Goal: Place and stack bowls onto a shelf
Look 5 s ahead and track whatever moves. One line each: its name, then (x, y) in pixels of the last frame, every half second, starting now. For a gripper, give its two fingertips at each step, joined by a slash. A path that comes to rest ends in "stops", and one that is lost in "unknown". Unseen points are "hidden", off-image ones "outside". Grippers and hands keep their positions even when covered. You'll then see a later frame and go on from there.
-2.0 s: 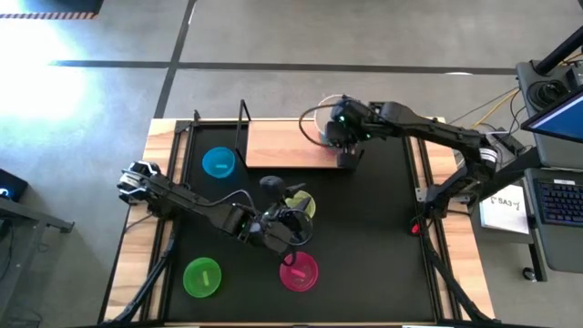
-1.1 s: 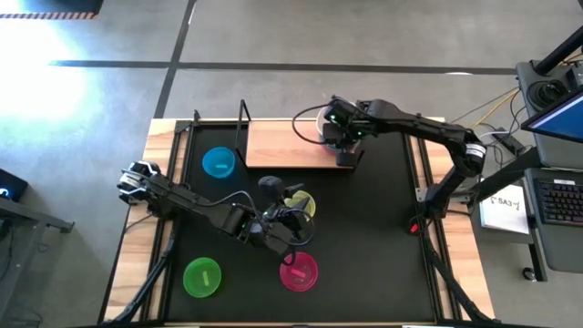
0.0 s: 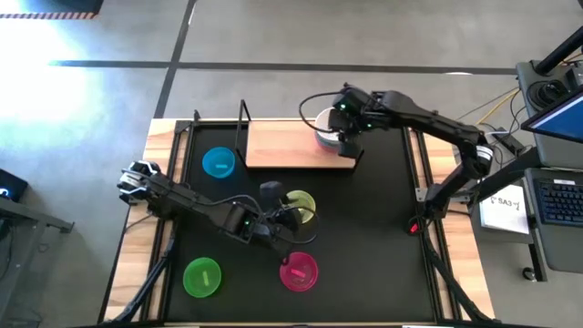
yellow plastic bowl: (299, 206) (299, 206) (299, 206) (293, 193) (287, 179) (280, 162) (273, 145) stops
left gripper: (293, 198)/(302, 214) (290, 208)/(291, 225) (291, 211)/(288, 218) (286, 198)/(283, 204) (281, 184)/(278, 190) (274, 168)/(272, 173) (268, 151)/(265, 157) (267, 144)/(263, 152) (271, 143)/(264, 154) (271, 156)/(259, 165) (237, 163)/(222, 169)
right gripper: (339, 131)/(347, 146) (338, 141)/(347, 158) (338, 147)/(348, 163) (340, 149)/(350, 165) stops

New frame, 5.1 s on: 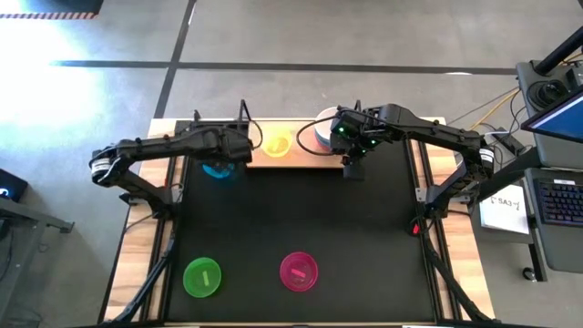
blue plastic bowl: (219, 162) (219, 162) (219, 163) (224, 178) (257, 201) (288, 219) (305, 234) (308, 235) (310, 237) stops
left gripper: (230, 165)/(215, 170) (223, 166)/(213, 178) (218, 171)/(213, 179) (221, 185)/(218, 190) (250, 208)/(248, 213) (277, 228)/(274, 233) (290, 244)/(288, 249) (293, 246)/(291, 250) (295, 248)/(292, 252) (296, 248)/(293, 251) (299, 243)/(296, 246)
right gripper: (343, 150)/(353, 167) (343, 150)/(353, 167) (343, 150)/(353, 167) (343, 151)/(353, 167) (336, 173)/(345, 182) (329, 195)/(340, 201) (324, 208)/(339, 216) (324, 210)/(338, 219) (323, 214)/(336, 222) (323, 218)/(335, 226) (325, 222)/(337, 228)

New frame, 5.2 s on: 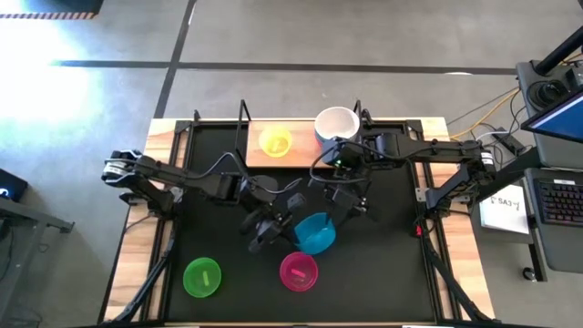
blue plastic bowl: (314, 233) (317, 228) (319, 223) (316, 212) (314, 205) (314, 195) (314, 180) (308, 162) (288, 145) (275, 138) (274, 137)
left gripper: (300, 241)/(297, 244) (306, 234)/(302, 238) (313, 228)/(307, 233) (316, 213)/(307, 218) (319, 204)/(304, 212) (314, 192)/(301, 205) (303, 173)/(299, 191) (287, 154)/(292, 175) (261, 145)/(272, 167) (239, 151)/(254, 171) (236, 157)/(252, 176)
right gripper: (326, 223)/(338, 229) (329, 220)/(339, 229) (333, 216)/(340, 230) (329, 208)/(334, 222) (327, 206)/(330, 214) (326, 198)/(329, 203) (325, 184)/(328, 188) (318, 168)/(320, 173) (294, 153)/(297, 159) (280, 148)/(283, 154) (279, 147)/(282, 153)

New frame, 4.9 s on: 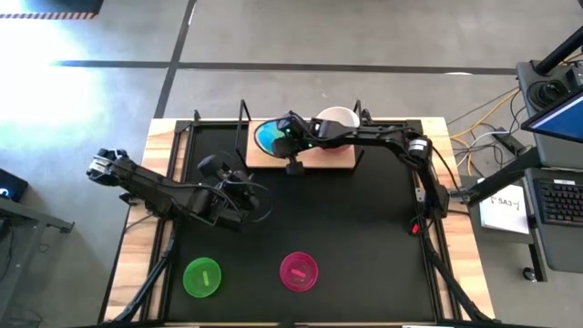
blue plastic bowl: (272, 138) (282, 135) stops
green plastic bowl: (202, 277) (202, 277) (202, 277) (202, 277) (202, 277) (203, 276) (210, 269) (216, 263) (250, 232) (274, 180) (285, 139)
left gripper: (236, 157)/(252, 176) (236, 157)/(252, 176) (238, 160)/(253, 179) (242, 176)/(252, 197) (235, 221)/(231, 240) (214, 267)/(198, 281) (214, 268)/(204, 277) (214, 269)/(209, 274) (246, 238)/(243, 243) (269, 187)/(267, 191) (278, 146)/(275, 150)
right gripper: (278, 148)/(281, 153) (285, 146)/(289, 152) (289, 144)/(294, 155) (297, 157)/(302, 171) (309, 188)/(315, 203) (317, 209)/(325, 225) (319, 208)/(327, 224) (321, 207)/(328, 223) (331, 191)/(339, 206) (342, 179)/(351, 194) (346, 175)/(355, 190)

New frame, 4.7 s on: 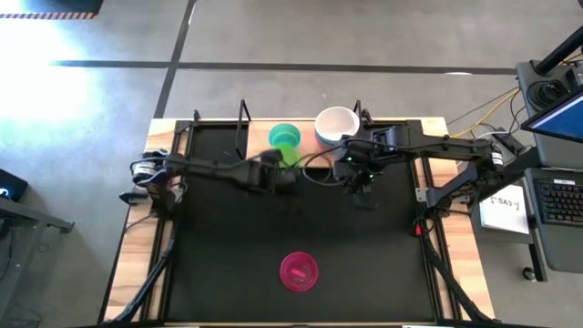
green plastic bowl: (282, 158) (284, 137) stops
pink plastic bowl: (299, 272) (299, 272) (299, 272) (299, 272) (299, 272) (299, 272) (299, 272) (297, 271) (293, 255) (289, 215) (284, 175)
left gripper: (277, 165)/(274, 169) (277, 143)/(275, 148) (277, 139)/(274, 144) (278, 140)/(273, 147) (279, 154)/(271, 168) (286, 221)/(276, 236) (292, 258)/(277, 270) (290, 268)/(279, 275) (286, 256)/(281, 258) (289, 219)/(283, 221) (291, 181)/(284, 184)
right gripper: (346, 175)/(355, 190) (346, 175)/(355, 190) (346, 175)/(355, 190) (346, 175)/(355, 191) (347, 179)/(356, 194) (348, 193)/(356, 208) (346, 215)/(355, 230) (346, 227)/(356, 241) (346, 227)/(357, 241) (348, 222)/(358, 235) (350, 217)/(360, 230)

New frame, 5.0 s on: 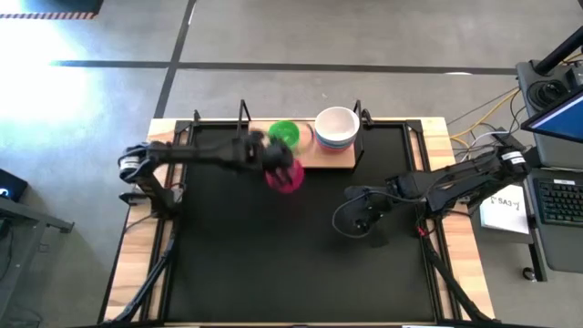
pink plastic bowl: (284, 175) (284, 132) (282, 129) (282, 132) stops
left gripper: (291, 181)/(284, 184) (284, 138)/(279, 142) (281, 132)/(276, 136) (282, 133)/(276, 137) (284, 132)/(275, 137) (286, 134)/(275, 141) (289, 152)/(277, 164) (285, 161)/(276, 174) (277, 164)/(273, 174) (268, 165)/(268, 174) (246, 161)/(248, 169)

